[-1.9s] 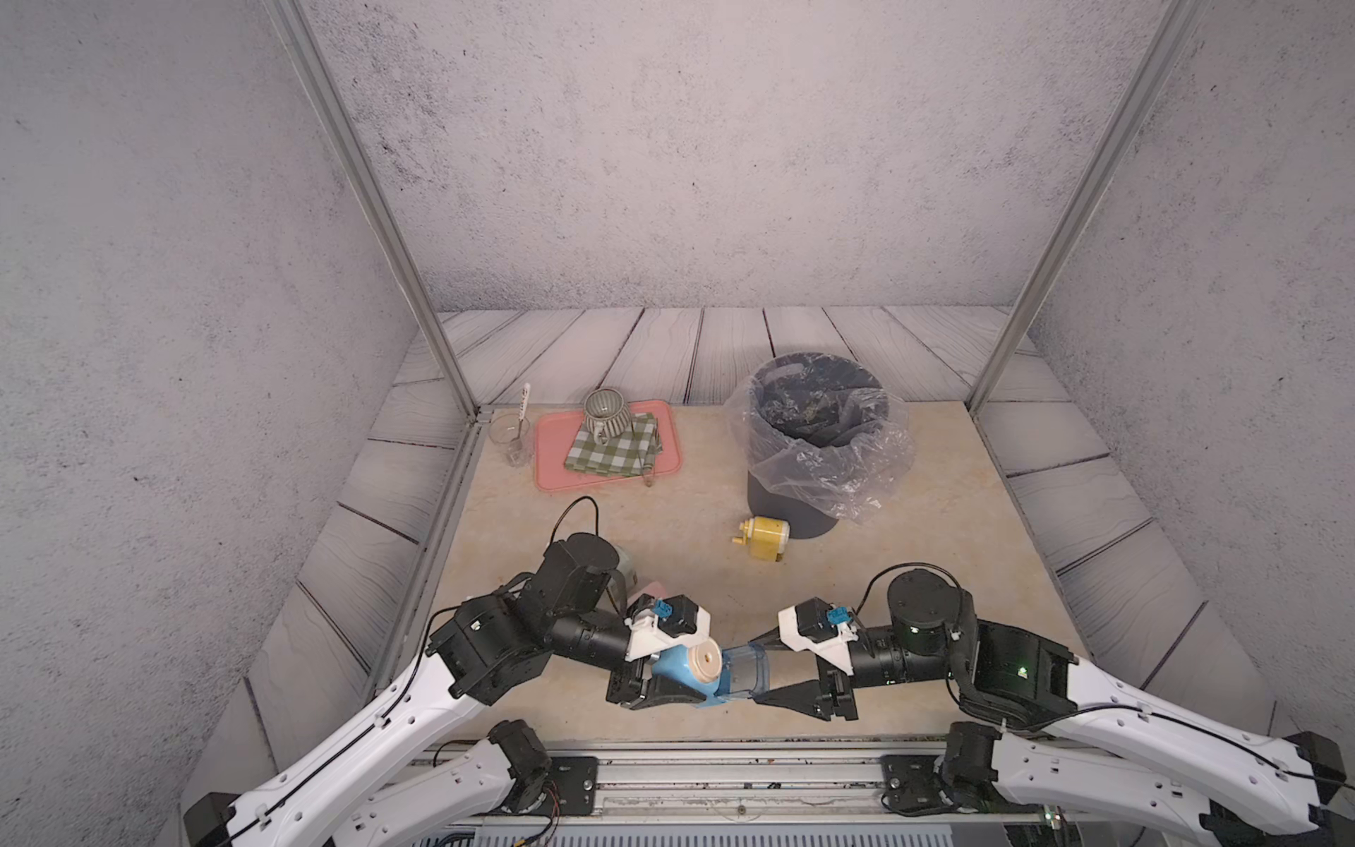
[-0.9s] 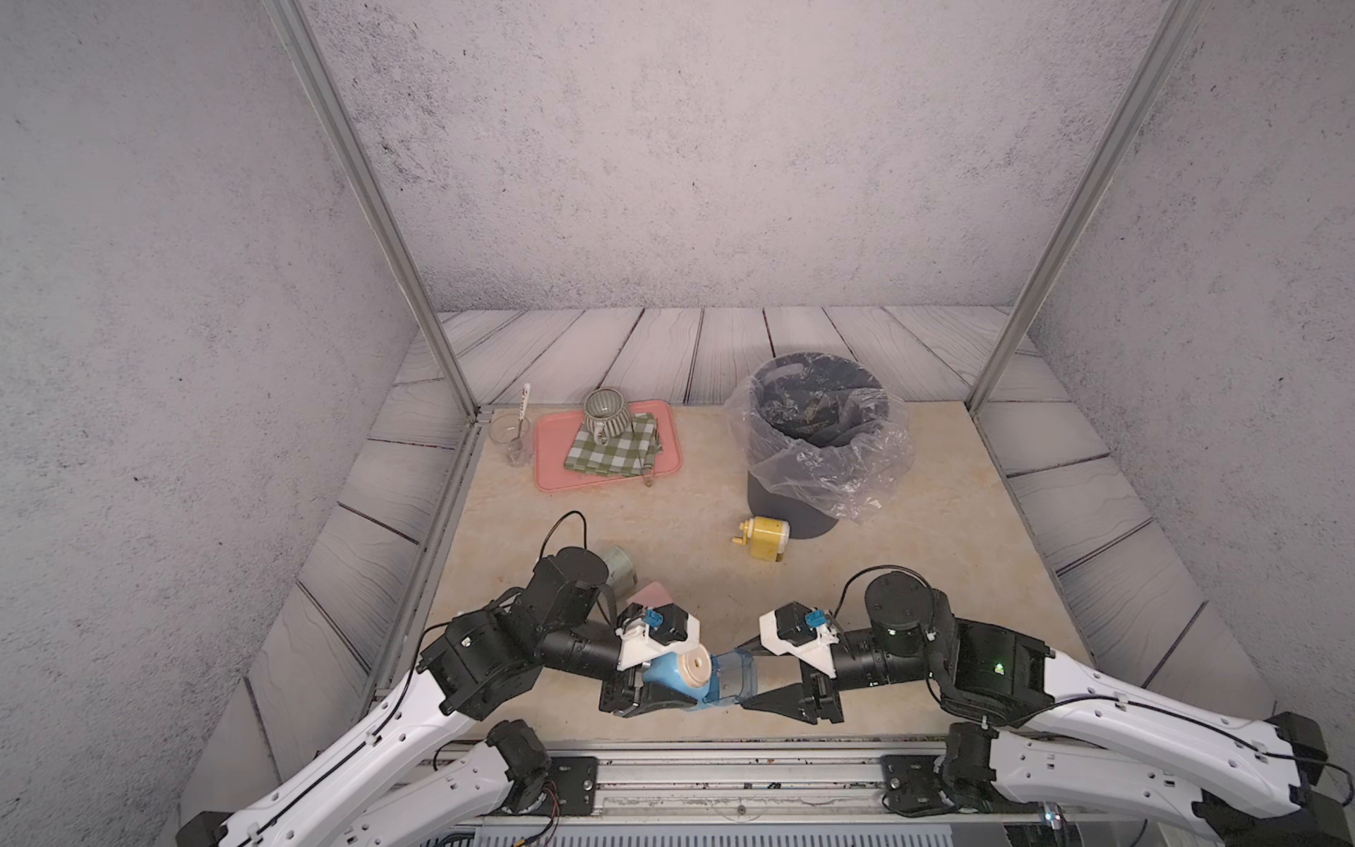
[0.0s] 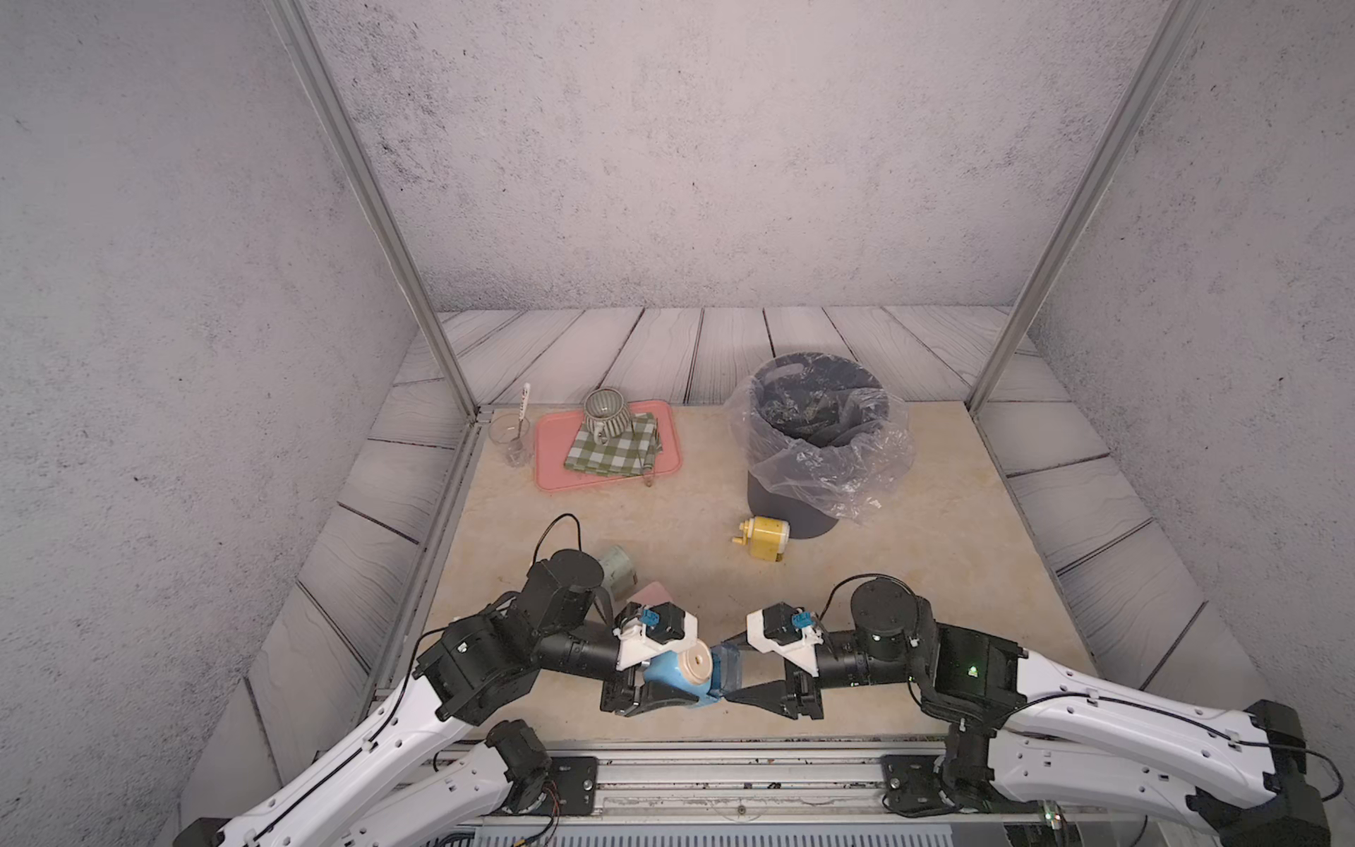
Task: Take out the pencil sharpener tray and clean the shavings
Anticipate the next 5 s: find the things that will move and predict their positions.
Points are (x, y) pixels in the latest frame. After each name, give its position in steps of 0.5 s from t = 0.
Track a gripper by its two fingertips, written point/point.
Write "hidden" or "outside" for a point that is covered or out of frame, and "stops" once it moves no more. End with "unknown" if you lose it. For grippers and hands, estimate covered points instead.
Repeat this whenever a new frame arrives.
blue pencil sharpener: (680, 673) (684, 673) (686, 675) (686, 675) (684, 677) (682, 678) (711, 646) (722, 623) stops
left gripper: (699, 701)/(692, 648) (701, 701)/(694, 648) (701, 705)/(697, 652) (703, 705)/(697, 652) (702, 706)/(696, 653) (701, 707)/(694, 654) (726, 669)/(720, 625) (737, 635)/(724, 603) stops
right gripper: (724, 697)/(722, 642) (714, 699)/(714, 646) (752, 718)/(749, 639) (739, 680)/(739, 656) (727, 678)/(727, 659) (716, 675)/(716, 661) (843, 608)/(860, 587) (889, 593)/(921, 576) stops

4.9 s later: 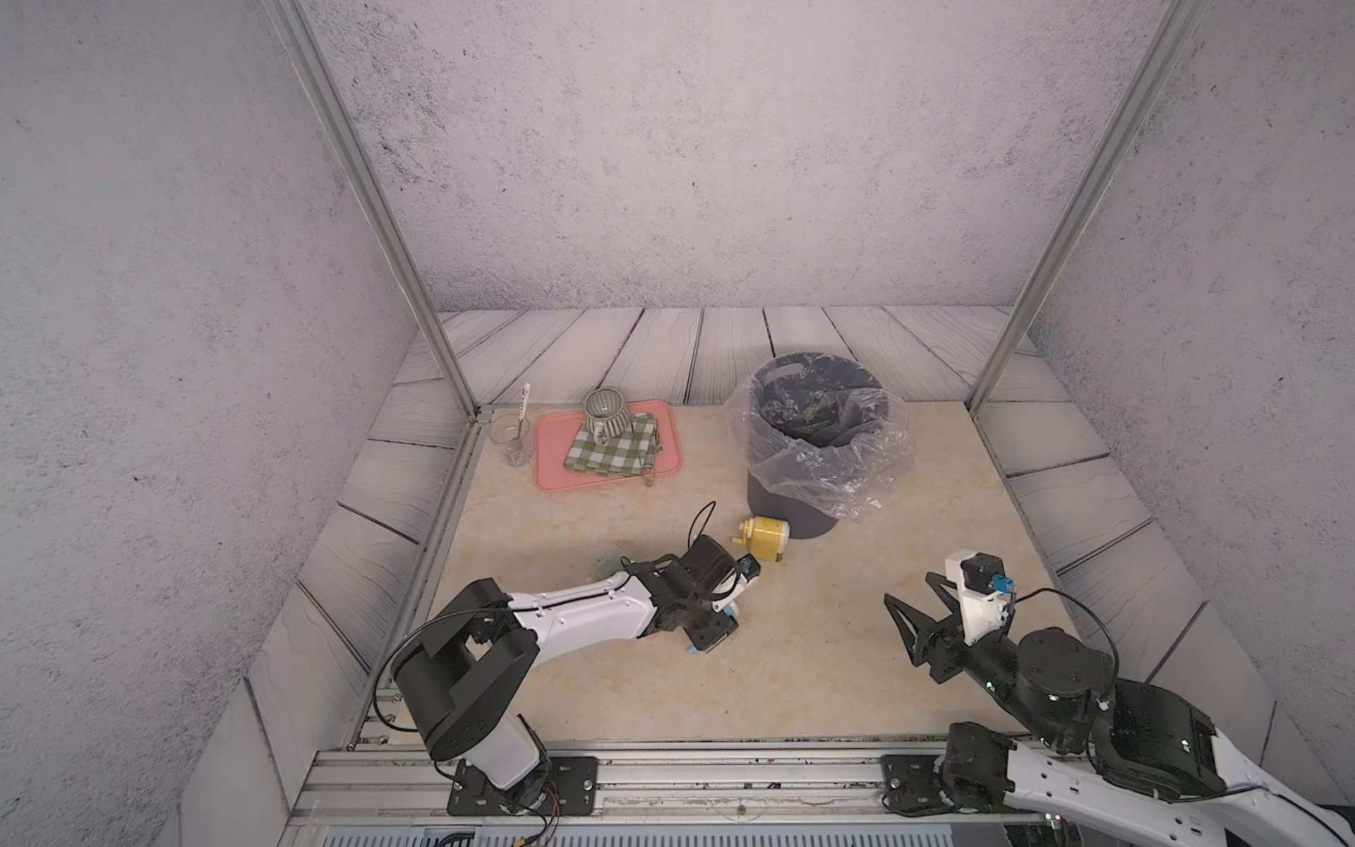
yellow pencil sharpener: (764, 538) (764, 538) (764, 538) (764, 538) (764, 538) (764, 538) (770, 547) (775, 555) (776, 559) stops
translucent yellow shavings tray: (764, 548) (764, 548) hidden (764, 548) (764, 548) (764, 548) (771, 557) (777, 564) (778, 567) (780, 572) (781, 578)
left gripper: (733, 631)/(716, 601) (736, 622)/(712, 588) (754, 613)/(729, 566) (755, 578)/(746, 532) (752, 557)/(752, 521) (752, 548)/(756, 521) (761, 557)/(765, 528) (770, 563)/(774, 534) (780, 565)/(778, 536) (783, 570)/(781, 541) (779, 579)/(779, 549)
right gripper: (885, 595)/(925, 574) (885, 596)/(925, 575) (895, 597)/(935, 576) (918, 594)/(960, 576) (930, 595)/(972, 579) (936, 597)/(978, 582) (932, 598)/(976, 582) (929, 599)/(973, 583) stops

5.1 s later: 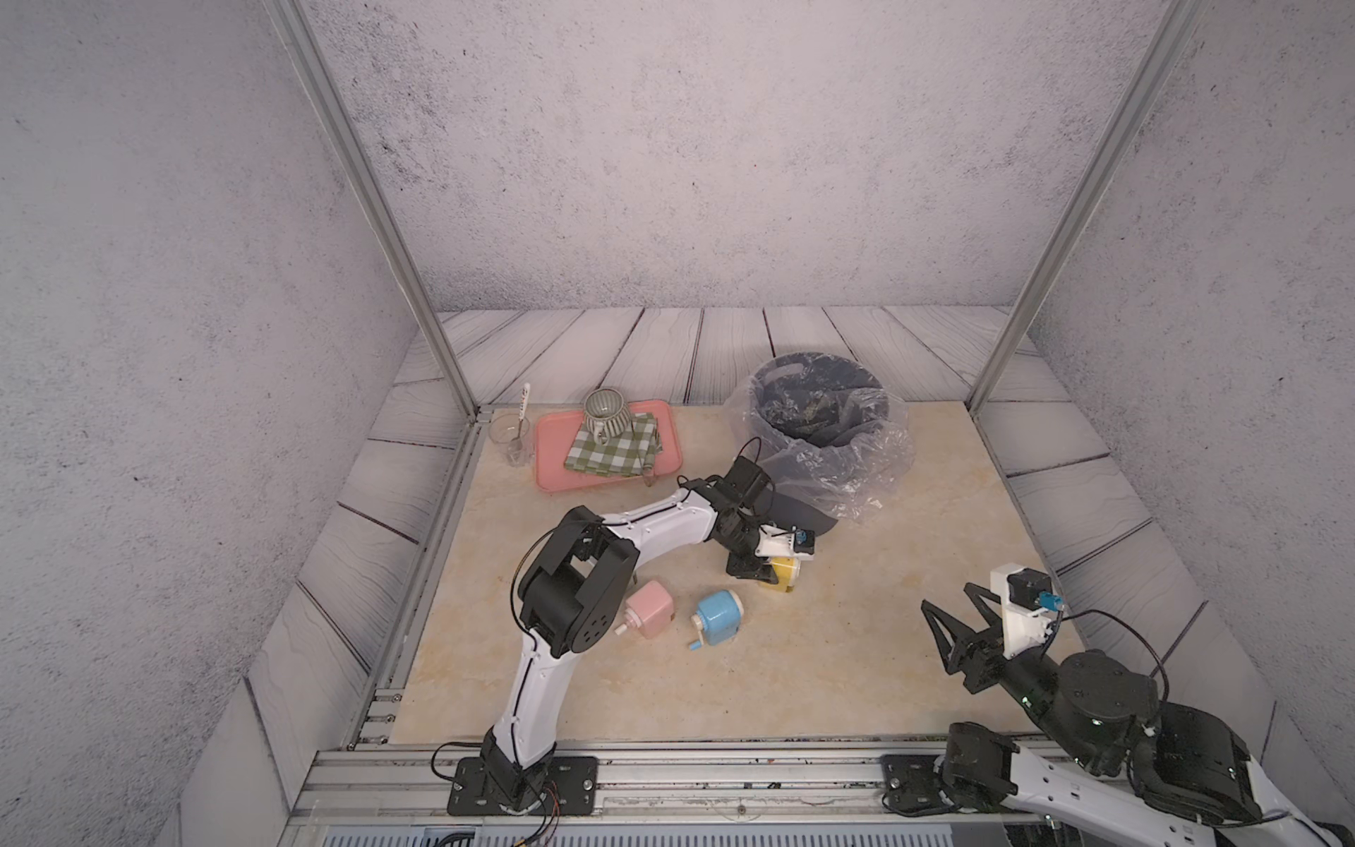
yellow pencil sharpener: (777, 570) (764, 570) (737, 567) (697, 608) (686, 642) stops
translucent yellow shavings tray: (781, 578) (769, 579) (745, 577) (709, 618) (708, 655) (714, 661) stops
left gripper: (779, 580)/(779, 551) (765, 584)/(767, 551) (741, 584)/(741, 546) (702, 628)/(705, 585) (691, 669)/(697, 621) (695, 675)/(698, 625) stops
right gripper: (921, 601)/(965, 582) (898, 603)/(936, 594) (829, 613)/(869, 619) (758, 654)/(803, 648) (730, 690)/(746, 626) (716, 703)/(721, 623) (715, 702)/(719, 623) (717, 694)/(723, 621) (716, 688)/(723, 624) stops

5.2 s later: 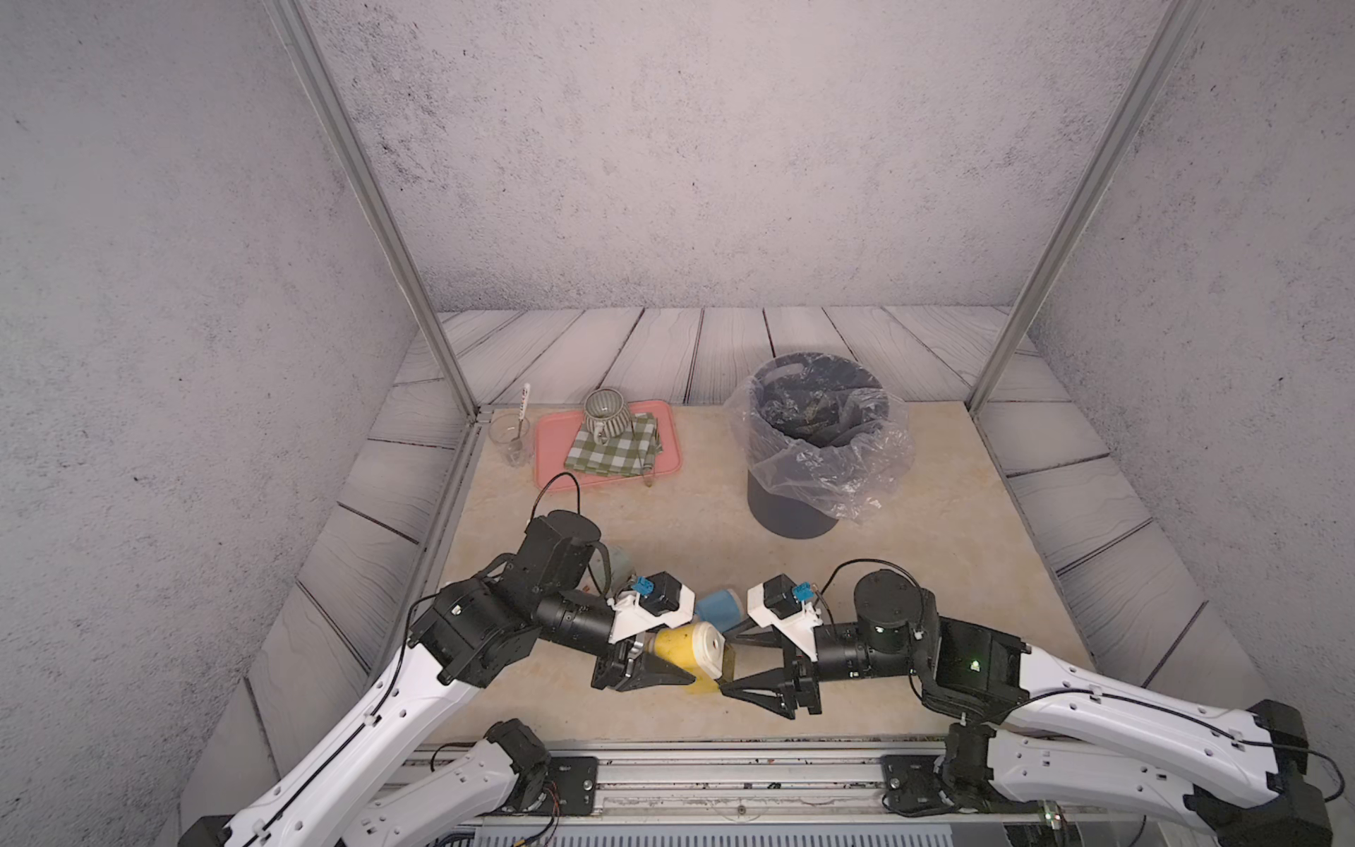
yellow pencil sharpener: (688, 650) (689, 650) (690, 650) (687, 652) (682, 659) (683, 658) (686, 656) (684, 663) (675, 680) (672, 683) (667, 688)
translucent yellow shavings tray: (718, 661) (720, 661) (722, 661) (718, 664) (711, 667) (713, 666) (716, 665) (729, 663) (754, 651) (780, 595) (830, 426)
left gripper: (697, 680)/(699, 627) (698, 680)/(700, 627) (698, 680)/(700, 627) (695, 681)/(697, 628) (690, 688)/(692, 635) (690, 688)/(694, 635) (694, 686)/(697, 633) (690, 692)/(694, 639) (679, 706)/(685, 655) (676, 708)/(683, 657) (671, 714)/(677, 663)
right gripper: (720, 686)/(724, 635) (721, 685)/(726, 638) (722, 684)/(728, 640) (719, 687)/(724, 642) (713, 692)/(715, 641) (713, 690)/(716, 641) (716, 688)/(722, 644) (735, 688)/(740, 641) (765, 673)/(773, 627) (784, 619)/(799, 579) (821, 440)/(847, 426)

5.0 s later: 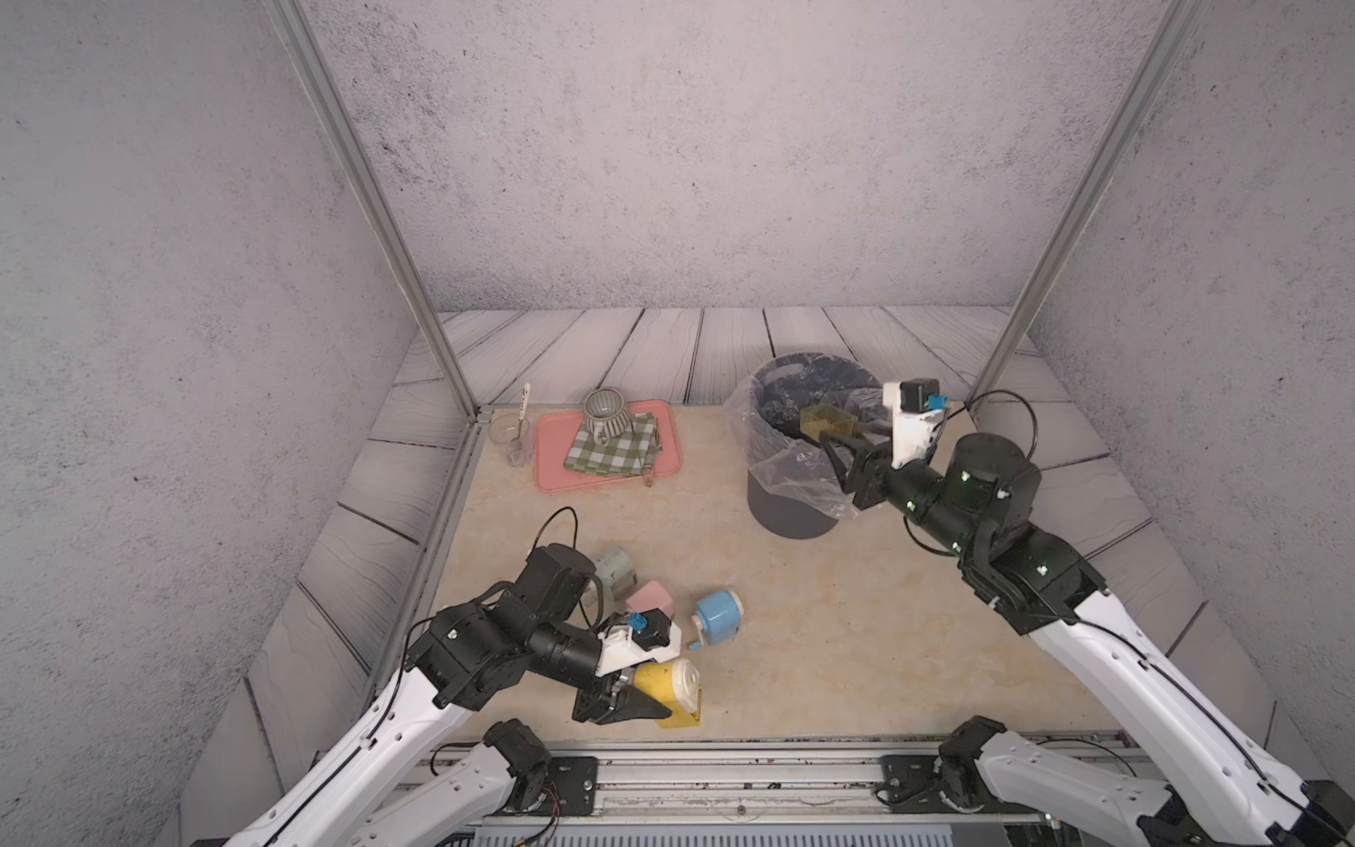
yellow pencil sharpener: (667, 688) (663, 697) (661, 702) (667, 693) (674, 685) (674, 682) (675, 678) (674, 677) (672, 675) (678, 668) (690, 653)
translucent yellow shavings tray: (830, 426) (841, 379) (840, 382) (837, 389) (830, 393) (825, 389) (820, 386) (826, 387) stops
left gripper: (671, 714)/(677, 663) (667, 722)/(674, 672) (665, 727)/(671, 676) (671, 719)/(677, 668) (678, 710)/(684, 659) (680, 707)/(685, 656) (681, 704)/(686, 653) (681, 700)/(684, 651) (680, 698)/(683, 649) (684, 692)/(688, 643) (696, 680)/(699, 629)
right gripper: (821, 440)/(847, 426) (843, 379)/(855, 393) (852, 371)/(846, 404) (855, 376)/(841, 412) (850, 380)/(835, 416) (848, 379)/(832, 413) (845, 377)/(828, 409) (849, 375)/(832, 409) stops

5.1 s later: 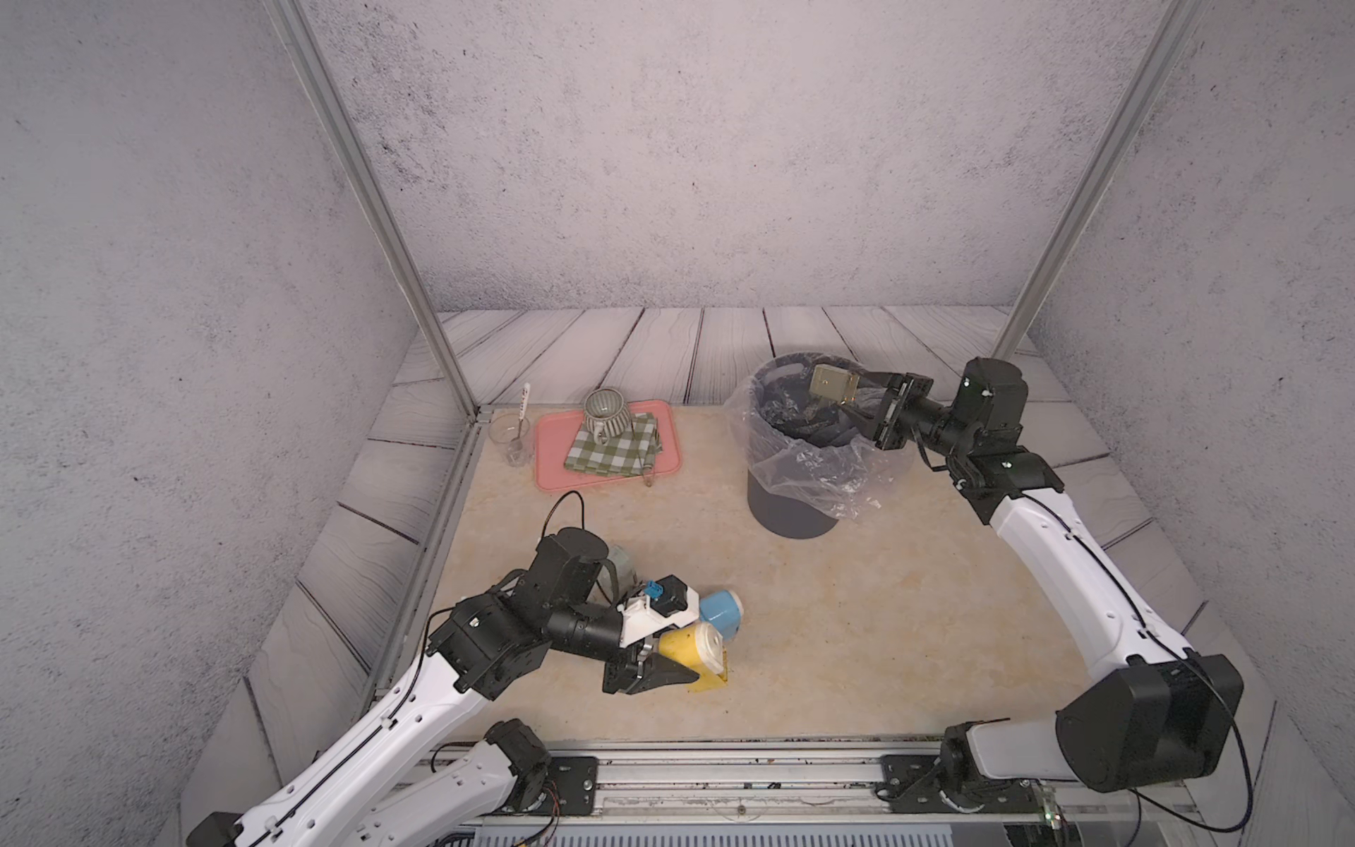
translucent yellow shavings tray: (834, 383) (846, 400) (857, 417) (864, 488) (832, 562) (797, 608) (769, 639) (751, 644) (749, 644) stops
right gripper: (860, 371)/(843, 407) (865, 395)/(859, 414) (869, 419)/(875, 421) (865, 499)/(885, 483) (840, 584)/(857, 549) (813, 633)/(823, 588) (787, 660)/(791, 613) (766, 667)/(768, 618) stops

